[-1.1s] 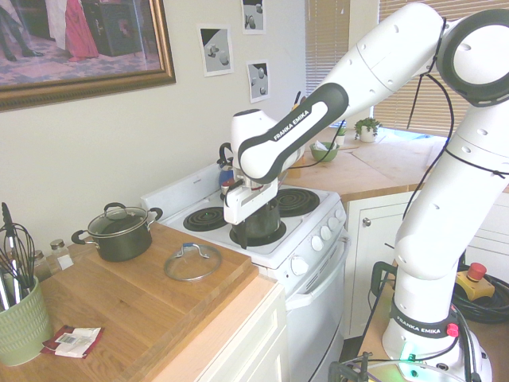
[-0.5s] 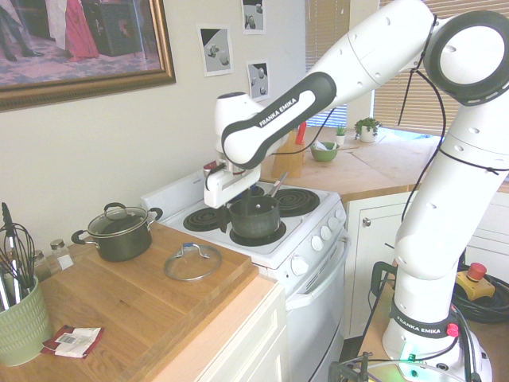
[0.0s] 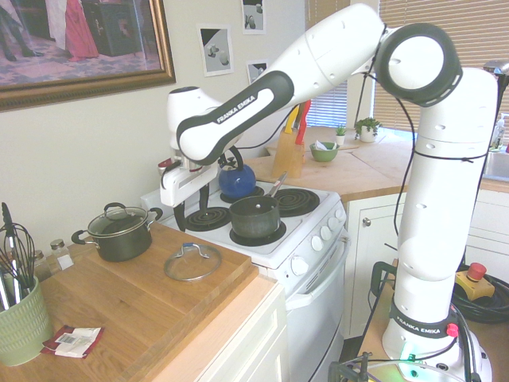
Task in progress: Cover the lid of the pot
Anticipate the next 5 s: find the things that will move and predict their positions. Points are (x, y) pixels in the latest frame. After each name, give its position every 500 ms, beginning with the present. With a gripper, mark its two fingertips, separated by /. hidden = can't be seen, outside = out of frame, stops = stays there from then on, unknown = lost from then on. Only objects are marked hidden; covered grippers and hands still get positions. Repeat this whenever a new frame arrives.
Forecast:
glass lid with metal handle: (192, 262) (192, 262) (192, 262) (192, 262) (191, 260) (189, 257) (189, 249) (201, 211) (233, 193) (257, 199) (252, 197)
robot gripper: (182, 232)/(204, 213) (188, 255)/(203, 235) (183, 260)/(198, 239) (181, 261)/(194, 242) (182, 258)/(193, 243) (183, 251)/(190, 242) (185, 241)/(190, 236) (197, 201)/(202, 197) (230, 184)/(235, 181) (253, 190)/(258, 187) (249, 189)/(254, 185)

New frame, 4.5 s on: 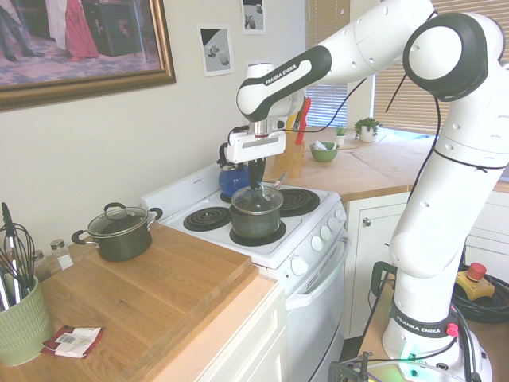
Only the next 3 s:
robot gripper: (254, 190)/(258, 187) (249, 189)/(254, 185) (245, 187)/(250, 184) (246, 190)/(251, 186) (248, 192)/(253, 189) (250, 198)/(255, 195) (251, 201)/(255, 197)

